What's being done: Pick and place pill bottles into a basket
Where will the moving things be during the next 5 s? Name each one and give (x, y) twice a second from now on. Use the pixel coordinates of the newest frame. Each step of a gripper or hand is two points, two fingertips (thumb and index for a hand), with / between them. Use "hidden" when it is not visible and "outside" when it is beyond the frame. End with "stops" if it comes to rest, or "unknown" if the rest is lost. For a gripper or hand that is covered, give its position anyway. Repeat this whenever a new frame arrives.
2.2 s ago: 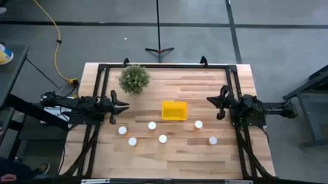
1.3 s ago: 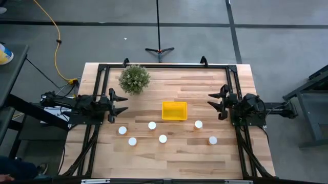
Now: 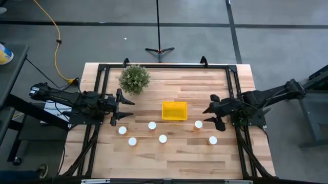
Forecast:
white-capped amber pill bottle: (198, 126) (198, 126) (198, 126) (198, 126) (198, 126) (198, 126) (198, 126) (198, 126) (194, 122) (188, 115) (183, 108)
robot's right gripper: (203, 121)/(202, 114) (201, 128)/(200, 119) (199, 127)/(199, 119) (198, 128)/(197, 119) (197, 130)/(196, 121) (197, 130)/(196, 122) (197, 130)/(196, 121) (197, 129)/(196, 123) (192, 128)/(191, 121) (183, 118)/(182, 111) (179, 109)/(177, 103)

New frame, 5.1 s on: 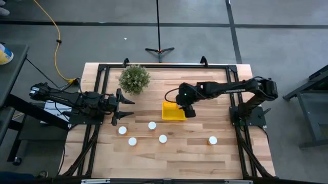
robot's right gripper: (179, 108)/(178, 102) (180, 109)/(179, 103) (180, 108)/(179, 102) (181, 109)/(179, 102) (181, 109)/(180, 102) (181, 109)/(180, 102) (181, 110)/(179, 102) (197, 131)/(196, 121) (195, 140)/(196, 130) (206, 143)/(211, 133) (207, 143)/(215, 135)

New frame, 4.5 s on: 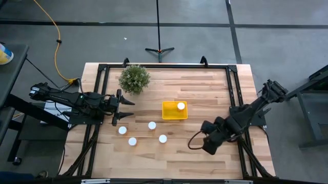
robot's right gripper: (206, 143)/(211, 133) (207, 143)/(215, 135) (207, 142)/(214, 133) (209, 143)/(216, 135) (209, 144)/(216, 136) (210, 144)/(215, 137) (210, 144)/(214, 138) (196, 139)/(199, 132) (182, 118)/(184, 111) (176, 109)/(177, 103) (180, 112)/(181, 106)

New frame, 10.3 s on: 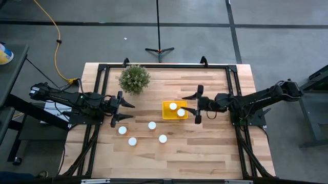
hand on the left: outside outside outside (16, 176)/(25, 177) (15, 172)/(24, 174) (17, 168)/(26, 170) (19, 160)/(29, 163) (21, 156)/(30, 160) (18, 159)/(27, 163) (17, 169)/(26, 172) (19, 167)/(29, 171)
hand on the right: outside outside outside (7, 176)/(15, 177) (6, 172)/(15, 174) (7, 168)/(16, 170) (9, 161)/(18, 162) (11, 157)/(19, 159) (6, 161)/(16, 162) (6, 170)/(15, 171) (10, 168)/(18, 170)
robot's left gripper: (135, 107)/(133, 117) (135, 105)/(134, 116) (136, 101)/(136, 114) (133, 110)/(132, 123) (128, 119)/(127, 132) (122, 122)/(123, 136) (122, 123)/(124, 136) (122, 123)/(124, 136) (123, 123)/(124, 134) (122, 126)/(122, 135) (123, 127)/(123, 135)
robot's right gripper: (181, 107)/(182, 99) (181, 102)/(183, 94) (182, 100)/(184, 93) stops

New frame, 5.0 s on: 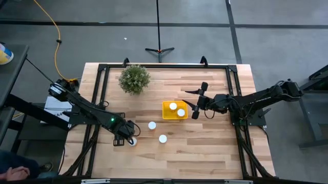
robot's left gripper: (123, 127)/(123, 135) (124, 127)/(123, 135) (124, 126)/(123, 134) (132, 121)/(131, 129) (150, 107)/(149, 115) (161, 105)/(160, 113) (168, 107)/(166, 115) (170, 107)/(168, 114) (163, 106)/(161, 112) (157, 102)/(156, 108) (149, 102)/(149, 109)
robot's right gripper: (182, 99)/(185, 92) (182, 99)/(185, 92) (182, 100)/(185, 93) (183, 102)/(185, 95) (185, 95)/(188, 88) (187, 92)/(191, 85) (188, 92)/(191, 85) (188, 92)/(191, 85) (188, 93)/(191, 86) (187, 97)/(189, 89) (179, 107)/(179, 99)

